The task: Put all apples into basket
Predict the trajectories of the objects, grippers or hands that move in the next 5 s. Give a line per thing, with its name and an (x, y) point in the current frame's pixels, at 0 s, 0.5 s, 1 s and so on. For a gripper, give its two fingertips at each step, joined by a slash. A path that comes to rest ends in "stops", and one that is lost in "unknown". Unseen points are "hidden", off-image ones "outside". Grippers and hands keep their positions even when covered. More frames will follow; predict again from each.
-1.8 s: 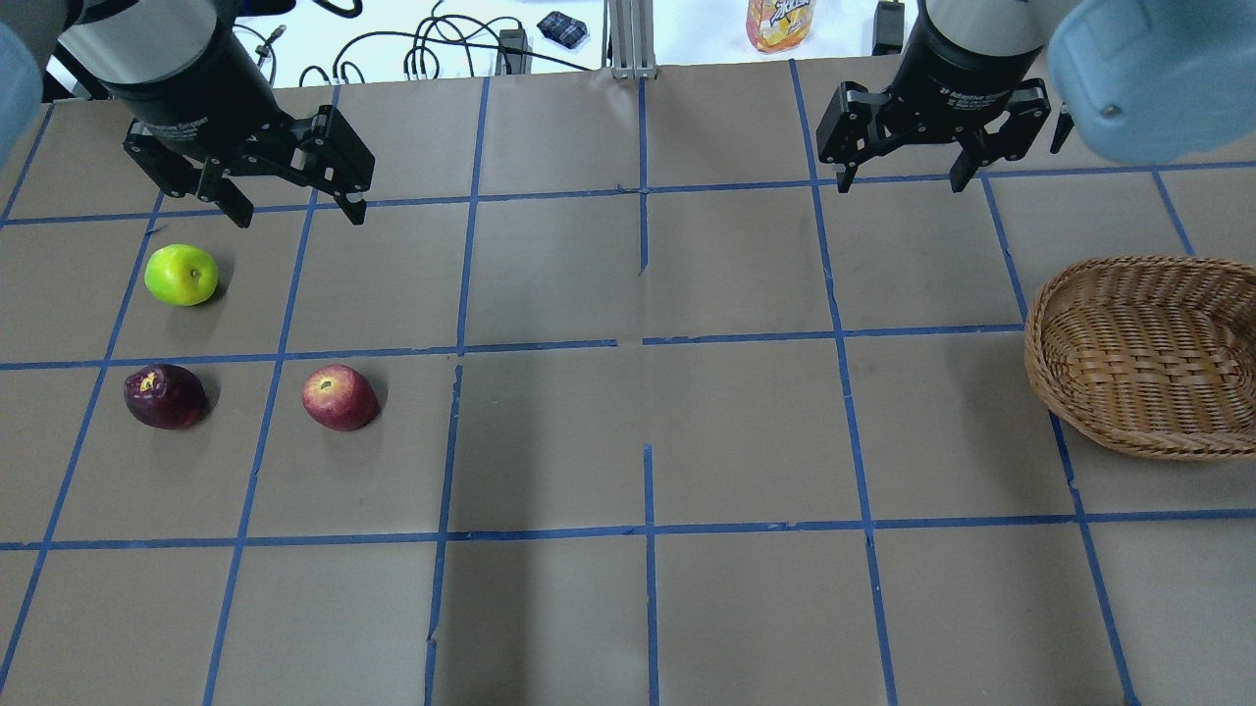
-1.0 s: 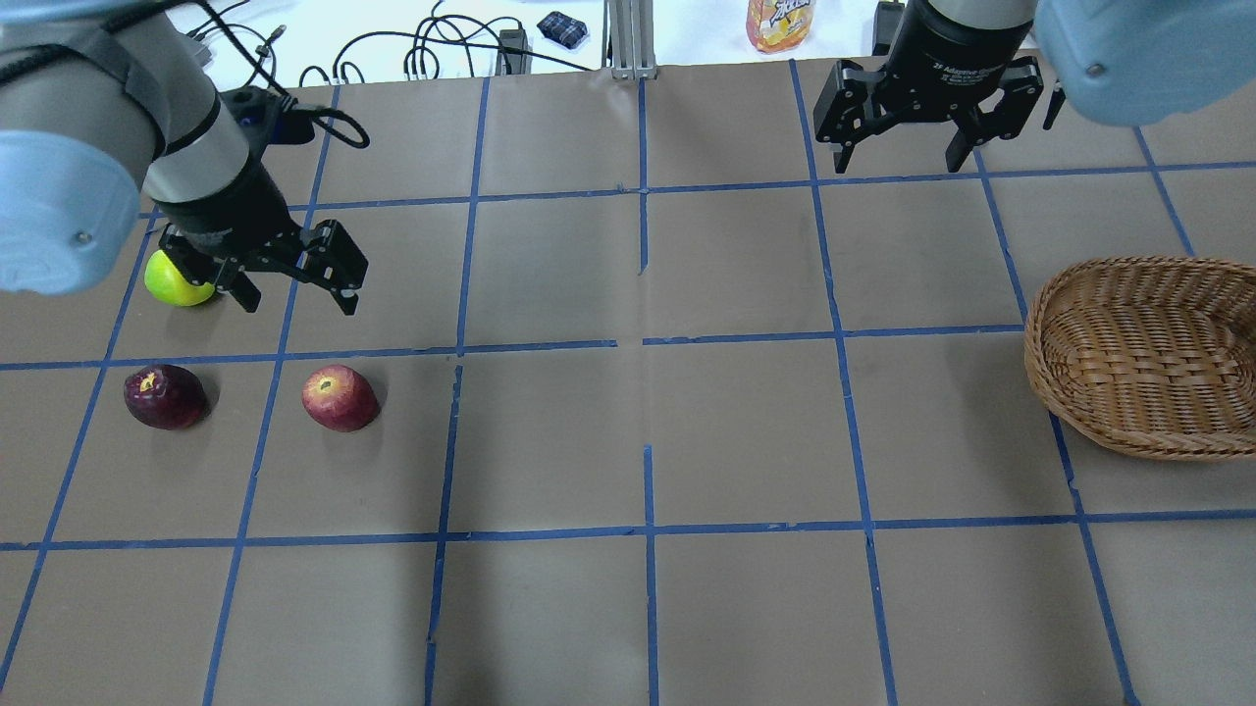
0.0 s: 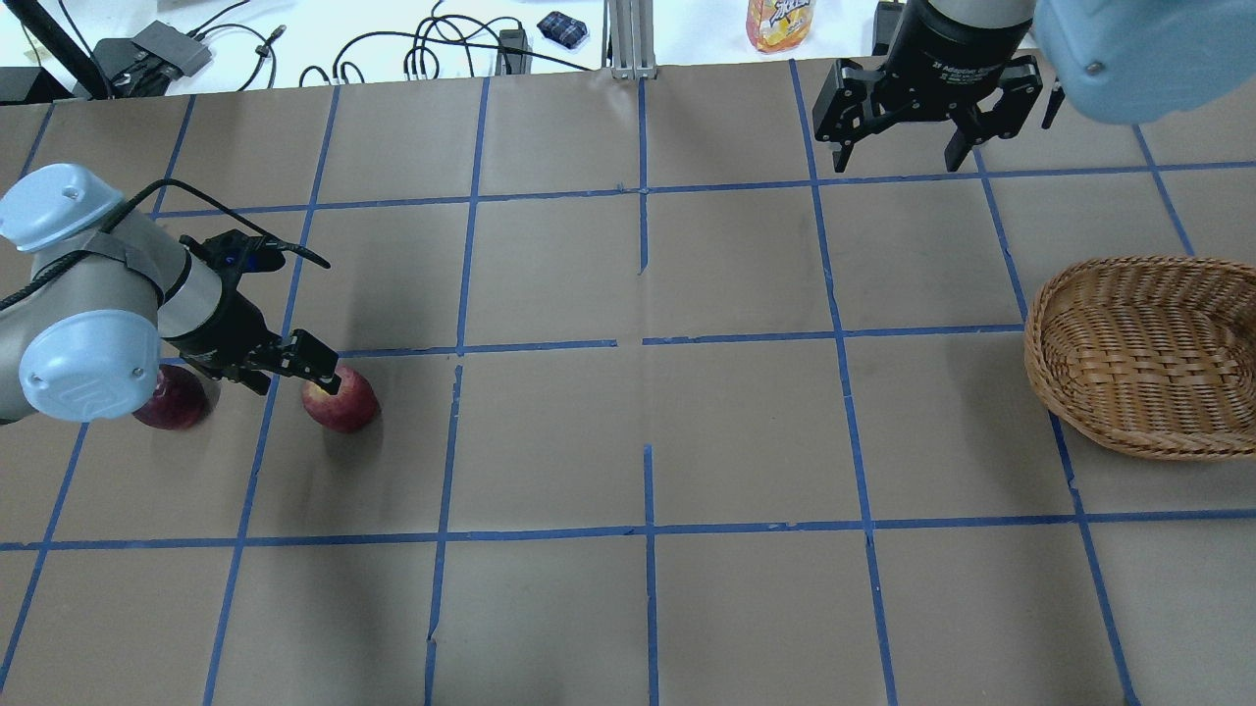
red apple: (339, 398) (336, 400) (330, 397) (328, 396) (328, 396) (346, 382) (468, 329) (608, 306) (642, 311) stops
robot's left gripper: (271, 388)/(336, 387) (296, 382)/(356, 382) (300, 380)/(360, 381) (294, 370)/(355, 372) (304, 389)/(363, 390) (311, 384)/(361, 384) (439, 325)/(495, 319) (587, 303)/(643, 293) (615, 313)/(675, 301) (519, 268)/(586, 257) (245, 287)/(319, 288)
robot's right gripper: (841, 164)/(943, 165) (840, 165)/(942, 165) (840, 165)/(942, 166) (840, 166)/(942, 166) (840, 166)/(942, 166) (841, 166)/(943, 166) (840, 166)/(942, 166) (840, 167)/(942, 167) (838, 174)/(940, 174) (816, 187)/(915, 187) (664, 245)/(745, 242)

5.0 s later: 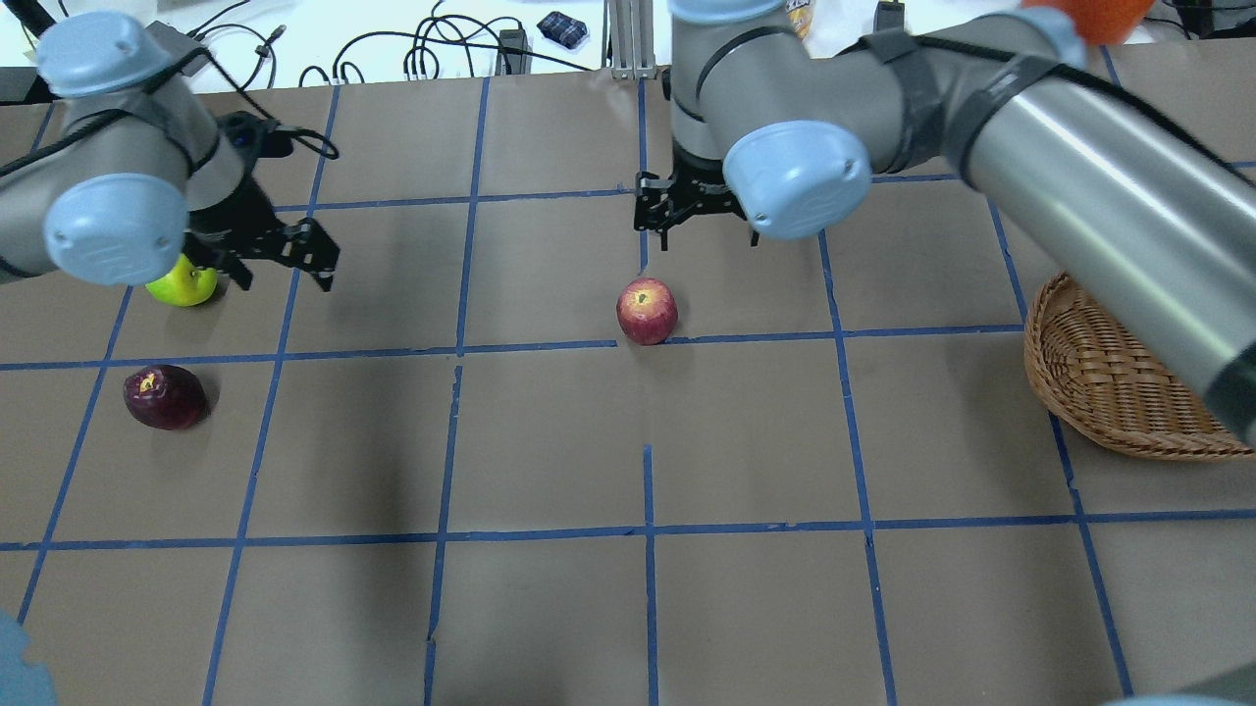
red apple: (648, 312) (648, 312) (648, 311) (674, 282) (809, 220) (1043, 207) (1200, 262) (1252, 312) (1222, 318) stops
dark purple apple: (165, 396) (165, 396) (165, 396) (165, 396) (165, 396) (170, 388) (277, 338) (465, 275) (568, 285) (619, 301) (625, 302)
robot's left gripper: (261, 283)/(335, 284) (95, 377)/(165, 372) (97, 403)/(162, 397) (121, 397)/(182, 393) (136, 396)/(196, 392) (146, 395)/(194, 393) (232, 336)/(284, 335) (435, 273)/(492, 265) (549, 284)/(603, 272) (594, 306)/(645, 290) (565, 287)/(630, 264)
robot's right gripper: (672, 241)/(754, 237) (609, 292)/(680, 289) (615, 308)/(681, 302) (628, 299)/(684, 293) (769, 215)/(832, 209) (998, 203)/(1067, 194) (1200, 250)/outside (1228, 302)/outside (1239, 294)/outside (1149, 259)/(1231, 240) (947, 240)/(1030, 234)

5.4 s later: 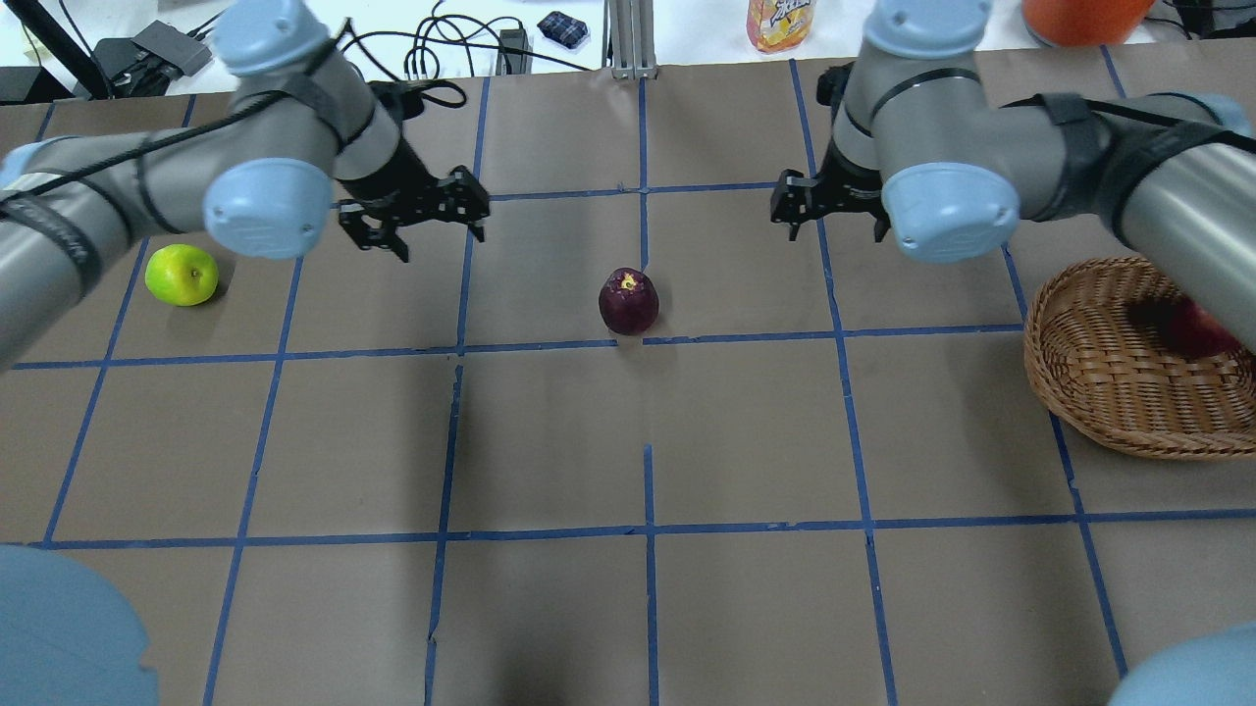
dark purple apple: (628, 302) (628, 302) (629, 303) (630, 304) (634, 299) (705, 265) (857, 243) (1030, 291) (1144, 327) (1138, 333) (1134, 337)
green apple: (180, 275) (180, 275) (180, 275) (180, 275) (181, 273) (214, 262) (318, 254) (493, 271) (620, 292) (634, 305) (632, 302)
robot's left gripper: (408, 255)/(477, 237) (177, 266)/(241, 259) (112, 269)/(169, 266) (141, 282)/(191, 278) (155, 282)/(202, 276) (183, 266)/(220, 259) (297, 262)/(341, 249) (500, 269)/(550, 247) (601, 304)/(651, 288) (601, 305)/(665, 284) (496, 248)/(567, 230)
robot's right gripper: (794, 234)/(872, 236) (649, 243)/(720, 254) (603, 264)/(671, 277) (603, 294)/(669, 305) (606, 296)/(667, 305) (644, 262)/(703, 267) (839, 227)/(907, 230) (1059, 287)/(1130, 279) (1115, 328)/(1184, 319) (1116, 318)/(1198, 305) (1005, 267)/(1086, 259)

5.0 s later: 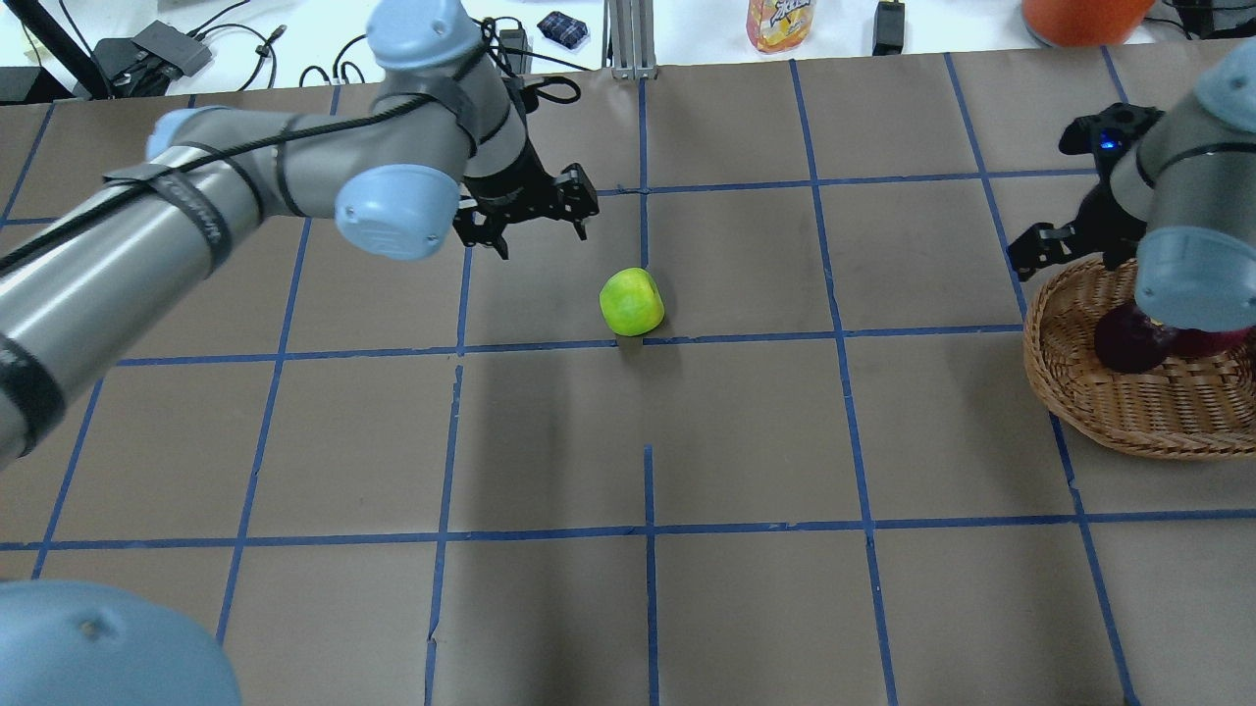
green apple: (632, 302) (632, 302) (632, 302) (631, 304) (677, 297) (828, 269) (977, 243) (1076, 299) (1100, 363) (1093, 374) (1098, 377)
robot's left gripper: (505, 251)/(576, 233) (364, 223)/(446, 213) (283, 222)/(380, 217) (260, 202)/(361, 197) stops
robot's right gripper: (1017, 271)/(1098, 262) (813, 237)/(889, 239) (636, 269)/(709, 272) (596, 289)/(664, 292) (604, 299)/(661, 301) (682, 251)/(741, 250) (932, 246)/(997, 243) (1033, 300)/(1099, 294) (1046, 304)/(1127, 296) (1066, 272)/(1159, 263) (963, 221)/(1068, 220)

